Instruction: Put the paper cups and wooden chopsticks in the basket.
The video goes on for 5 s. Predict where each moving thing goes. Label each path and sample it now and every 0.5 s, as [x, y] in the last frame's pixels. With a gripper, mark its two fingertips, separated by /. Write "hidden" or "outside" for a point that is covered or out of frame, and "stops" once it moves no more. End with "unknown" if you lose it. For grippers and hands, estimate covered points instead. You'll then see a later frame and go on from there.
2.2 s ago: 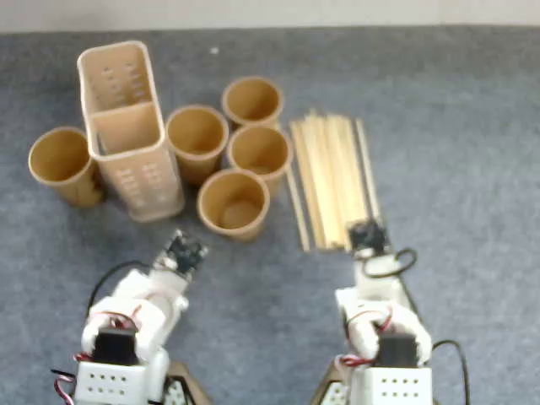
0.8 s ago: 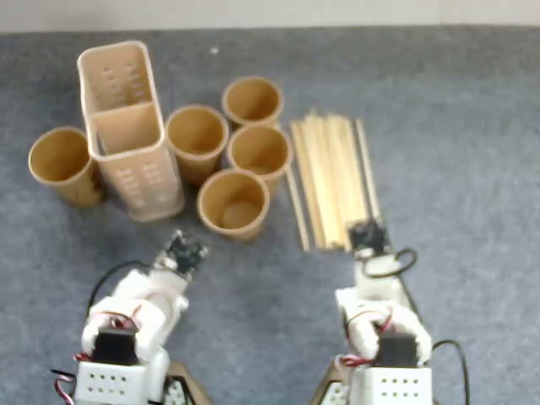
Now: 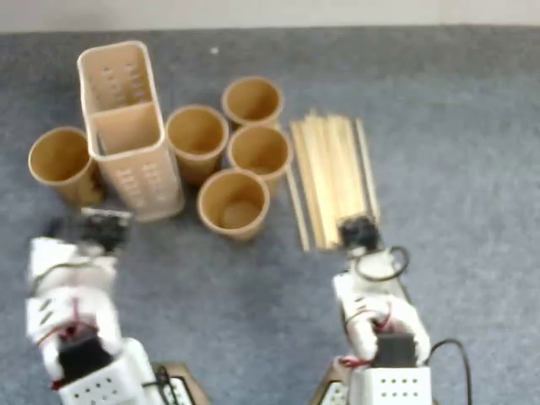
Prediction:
brown paper cup: [67, 166] [67, 166] [67, 166] [67, 166] [68, 167] [29, 110] [75, 53] [117, 62] [118, 79] stops
left gripper: [89, 233]/[100, 234] [3, 202]/[17, 196] outside [19, 147]/[40, 140] [33, 160]/[51, 154] outside [91, 56]/[100, 52] [95, 73]/[104, 69] [91, 81]/[103, 76] [83, 72]/[97, 65] [81, 81]/[97, 74]
right gripper: [351, 246]/[359, 244] [364, 240]/[373, 239] [359, 234]/[367, 233] [352, 236]/[360, 235] [351, 239]/[359, 238] stops

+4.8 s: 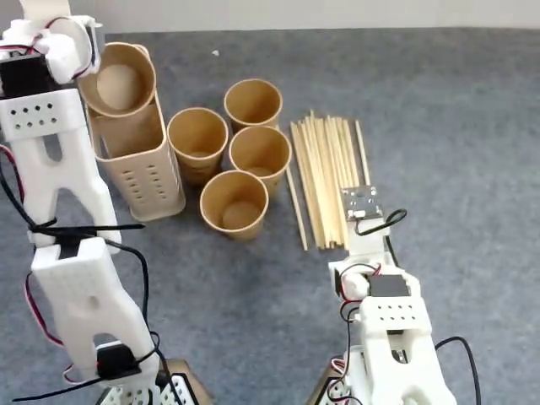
brown paper cup: [234, 205] [234, 205] [234, 205] [240, 206] [240, 205] [238, 206] [230, 196] [192, 147] [154, 97] [129, 66] [122, 70]
left gripper: [86, 74]/[100, 68] [74, 91]/[91, 83] [181, 161]/[202, 168] [220, 200]/[242, 213] [222, 200]/[242, 211] [194, 187]/[218, 196] [192, 195]/[212, 202] [155, 149]/[171, 154] [117, 103]/[130, 105] [96, 76]/[106, 76] [90, 68]/[106, 65]

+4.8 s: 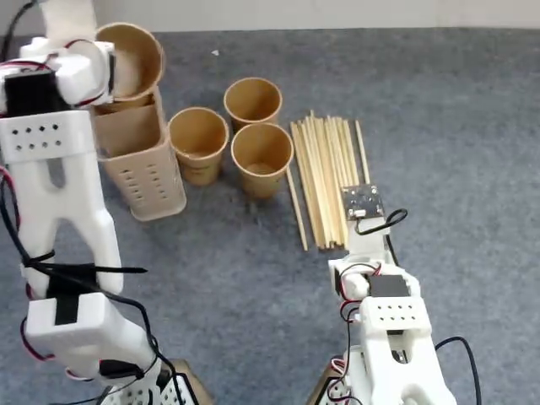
brown paper cup: [125, 64] [117, 78] stops
brown paper cup: [262, 160] [262, 160] [262, 160] [263, 162] [258, 157] [234, 125] [210, 93] [134, 56] [75, 43] [94, 55] [109, 64]
left gripper: [98, 76]/[108, 75] [78, 56]/[103, 51] [249, 139]/[270, 154] [254, 141]/[269, 153] [253, 139]/[264, 149] [234, 125]/[244, 134] [214, 111]/[224, 119] [148, 86]/[158, 92] [97, 71]/[106, 77] [95, 70]/[114, 80] [143, 87]/[166, 102]

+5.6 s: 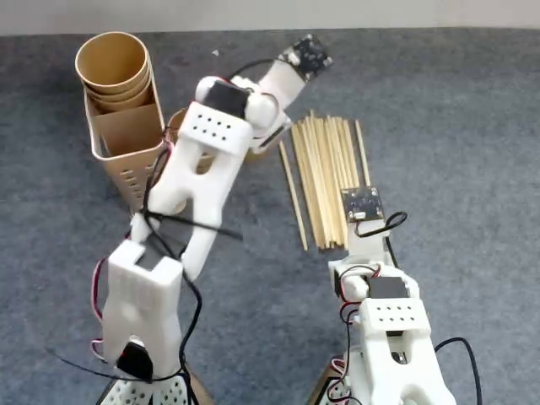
brown paper cup: [250, 121] [250, 112] [190, 61] [109, 35] [80, 37] hidden [113, 67] stops
left gripper: [243, 127]/[262, 143] [249, 125]/[261, 135] [196, 82]/[205, 88] [124, 62]/[133, 68] [96, 63]/[113, 73] [116, 67]/[141, 80] [181, 119]/[204, 134] [195, 140]/[217, 156] [197, 146]/[212, 158] [198, 140]/[212, 150] [198, 130]/[212, 140]

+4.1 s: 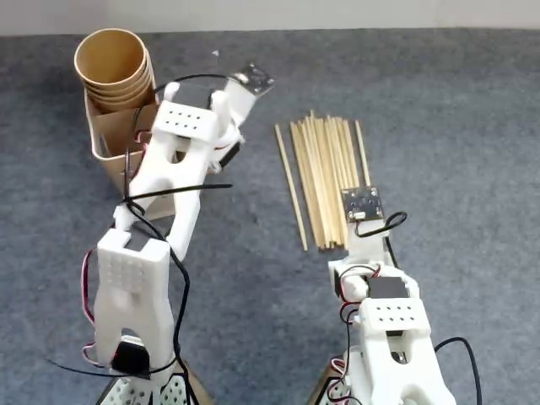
brown paper cup: [121, 84] [121, 84] [121, 84] [121, 84] [121, 84] hidden hidden [121, 84] [121, 84] [134, 84] [155, 83]
brown paper cup: [117, 78] [117, 78] [117, 78] [117, 78] [117, 78] hidden hidden [117, 78] [117, 78] [131, 77] [155, 77]
brown paper cup: [115, 72] [115, 72] [115, 72] [115, 72] [115, 72] hidden hidden [115, 72] [115, 72] [130, 71] [155, 71]
brown paper cup: [113, 67] [113, 67] [113, 67] [113, 67] [113, 67] hidden hidden [113, 67] [113, 67] [129, 66] [155, 65]
brown paper cup: [193, 142] [193, 141] [192, 140] [196, 89] [94, 40] [49, 28] [87, 41] [107, 55] [111, 61] [127, 60] [156, 59]
beige plastic basket: [132, 133] [132, 133] [132, 133] [132, 133] [132, 133] [132, 133] [132, 133] [132, 133] [132, 133] [141, 133] [155, 132]
left gripper: [197, 148]/[211, 158] [198, 138]/[212, 148] [198, 128]/[213, 138] [202, 104]/[212, 111] [120, 69]/[129, 75] [80, 58]/[92, 65] [106, 69]/[123, 77] [82, 64]/[110, 66] [74, 106]/[105, 101] [97, 137]/[122, 133] [118, 137]/[136, 136]

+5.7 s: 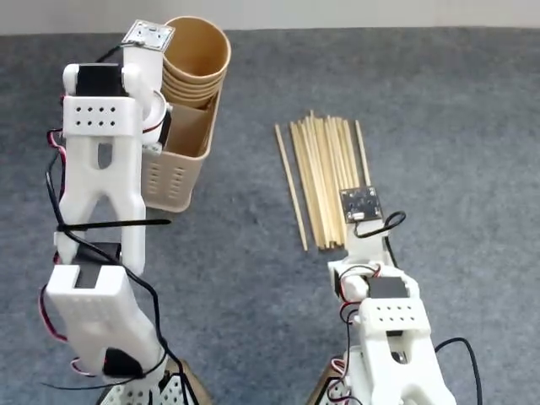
brown paper cup: [186, 83] [196, 104] [215, 117] [202, 97] [184, 100] [166, 103] stops
brown paper cup: [187, 77] [198, 98] [219, 111] [204, 91] [184, 94] [164, 97] stops
brown paper cup: [190, 70] [201, 91] [223, 104] [205, 85] [183, 88] [161, 91] [165, 93] stops
brown paper cup: [192, 63] [204, 85] [227, 98] [207, 78] [183, 82] [159, 85] [164, 87] [164, 93] stops
brown paper cup: [195, 57] [207, 77] [232, 90] [210, 71] [183, 75] [157, 78] [163, 81] [163, 89] stops
beige plastic basket: [175, 130] [179, 151] [191, 165] [191, 150] [181, 151] [171, 151] stops
left gripper: [147, 138]/[157, 139] [153, 152]/[164, 153] [161, 156]/[172, 157] [160, 137]/[175, 134] [148, 117]/[175, 111] [137, 97]/[175, 88] [128, 72]/[168, 68] [142, 101]/[175, 96] [111, 34]/[152, 29] [88, 124]/[131, 122] [110, 221]/[142, 219]
right gripper: [350, 242]/[359, 241] [350, 242]/[359, 241] [350, 242]/[359, 241] [350, 242]/[359, 241] [350, 242]/[359, 241] [350, 242]/[359, 241] [350, 242]/[359, 241] [350, 242]/[359, 241] [350, 242]/[359, 241] [351, 236]/[360, 235] [354, 211]/[364, 209]

